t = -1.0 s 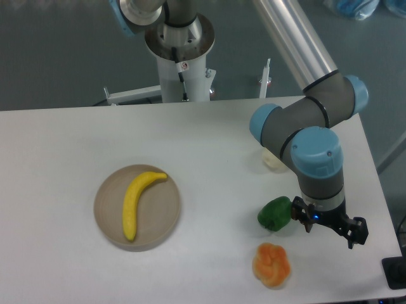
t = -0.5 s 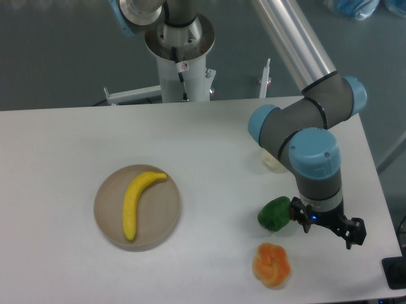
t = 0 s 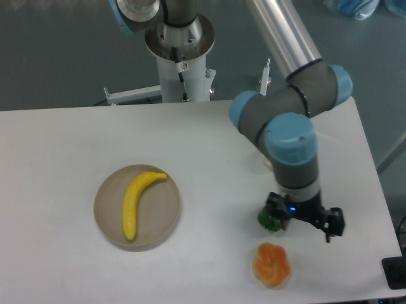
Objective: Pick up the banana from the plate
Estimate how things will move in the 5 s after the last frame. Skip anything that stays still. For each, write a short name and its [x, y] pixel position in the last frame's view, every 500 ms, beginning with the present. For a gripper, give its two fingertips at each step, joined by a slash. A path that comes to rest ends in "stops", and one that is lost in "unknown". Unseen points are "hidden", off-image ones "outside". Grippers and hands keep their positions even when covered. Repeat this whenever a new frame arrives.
yellow banana: [136, 199] [136, 199] [136, 199] [136, 199] [136, 199] [136, 199] [134, 200] [132, 201] [181, 198] [230, 196] [264, 195]
gripper: [329, 238]/[289, 226] [272, 224]/[233, 220] [201, 207]/[166, 200] [153, 203]/[121, 194] [143, 199]/[112, 190] [141, 200]/[111, 190] [134, 199]/[123, 196] [132, 199]/[124, 197] [164, 197]/[157, 194] [242, 194]/[234, 191] [283, 194]/[275, 192]

